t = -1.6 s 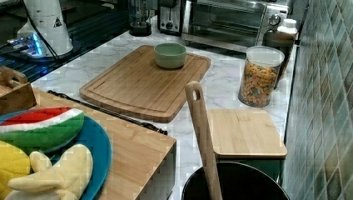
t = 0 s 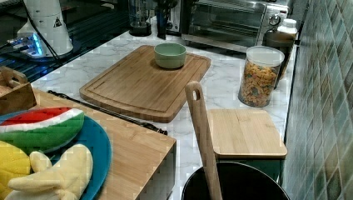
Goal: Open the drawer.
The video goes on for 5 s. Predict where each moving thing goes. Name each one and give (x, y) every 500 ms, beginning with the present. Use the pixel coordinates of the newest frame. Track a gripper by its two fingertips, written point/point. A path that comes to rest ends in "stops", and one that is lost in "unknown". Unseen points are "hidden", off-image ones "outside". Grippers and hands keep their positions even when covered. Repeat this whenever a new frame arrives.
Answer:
wooden drawer with black handle: (72, 148) (72, 148) (72, 148) (72, 148) (72, 148) (72, 148) (72, 148) (72, 148) (72, 148) (79, 141) (92, 128)
black robot gripper: (162, 39)/(185, 31) (137, 64)/(164, 53) (113, 88)/(143, 75) (105, 102)/(135, 87) (107, 108)/(136, 92) (102, 110)/(132, 99) (97, 112)/(127, 106) (93, 115)/(123, 113) (92, 115)/(121, 115) (101, 109)/(132, 110) (118, 99)/(151, 101)

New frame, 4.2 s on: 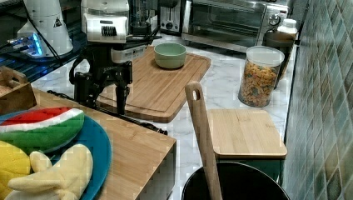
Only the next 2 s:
wooden drawer with black handle: (72, 148) (84, 136) (97, 123) (115, 108) (126, 98)
black robot gripper: (92, 115)/(121, 115) (108, 105)/(140, 106) (125, 94)/(159, 97) (140, 80)/(167, 82) (149, 71)/(172, 72)

